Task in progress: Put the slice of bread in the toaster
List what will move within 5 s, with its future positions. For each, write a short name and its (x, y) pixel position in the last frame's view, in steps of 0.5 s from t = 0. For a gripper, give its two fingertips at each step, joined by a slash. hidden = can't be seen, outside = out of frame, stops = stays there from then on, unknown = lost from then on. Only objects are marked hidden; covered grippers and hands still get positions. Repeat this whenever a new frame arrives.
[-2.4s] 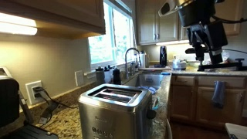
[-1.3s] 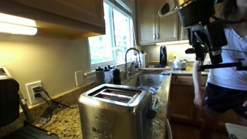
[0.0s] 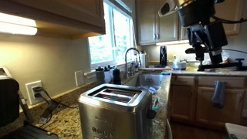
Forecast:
gripper: (200, 57)/(215, 63) (200, 57)/(215, 64) (199, 59)/(214, 65) (194, 59)/(204, 66) (182, 61)/(185, 67) (175, 64)/(176, 70) (171, 64)/(171, 70) (171, 57)/(169, 63) (175, 56)/(171, 62) stops

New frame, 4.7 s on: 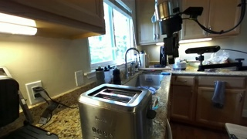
gripper: (176, 57)/(172, 63) (175, 58)/(171, 64) (174, 58)/(166, 64) (175, 59)/(162, 65) (175, 60)/(160, 65) (175, 60)/(159, 65) (175, 61)/(158, 65) (178, 62)/(157, 65) (180, 59)/(159, 61) (178, 61)/(158, 62) (175, 66)/(157, 66)

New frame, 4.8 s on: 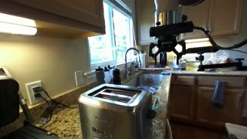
gripper: (176, 64)/(157, 64) (174, 70)/(156, 70) (174, 72)/(156, 72) (173, 74)/(155, 75) (172, 77)/(155, 77) (170, 81)/(153, 81) (170, 81)/(153, 81) (171, 85)/(154, 85) (168, 89)/(152, 90) (166, 93)/(150, 94) (166, 96)/(150, 97)

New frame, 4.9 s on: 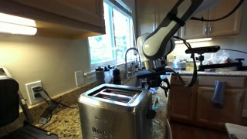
slice of bread: (154, 102) (154, 102) (154, 102) (155, 102) (155, 102) (155, 102) (156, 102) (154, 101) (151, 99) (150, 98) (149, 98)
gripper: (166, 96)/(151, 97) (165, 98)/(149, 100) (165, 100)/(149, 101) (165, 100)/(150, 101) (165, 100)/(151, 101) (162, 102)/(155, 103) (159, 102)/(157, 102) (156, 98)/(154, 98) (150, 96)/(148, 96) (149, 96)/(147, 96) (150, 94)/(148, 94)

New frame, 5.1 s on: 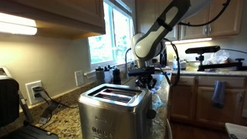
slice of bread: (149, 97) (149, 96) (149, 95) (148, 93) (148, 91) (149, 90) (151, 88) (154, 86) stops
gripper: (150, 94)/(148, 94) (150, 92)/(148, 92) (150, 92)/(148, 92) (148, 89)/(146, 89) (148, 88)/(146, 88) (149, 87)/(147, 87) (152, 86)/(150, 86) (155, 84)/(153, 84) stops

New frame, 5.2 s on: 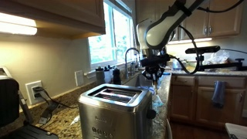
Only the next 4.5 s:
slice of bread: (156, 87) (157, 87) (157, 86) (156, 85) (155, 84) (154, 83) (153, 81) (152, 79) (151, 76) (149, 76)
gripper: (156, 83)/(154, 84) (157, 83)/(156, 83) (157, 82)/(155, 83) (156, 82)/(155, 83) (155, 81)/(154, 82) (156, 78)/(155, 79) (156, 77)/(154, 78) (155, 74)/(154, 75) (154, 72)/(153, 73) (152, 71)/(151, 72)

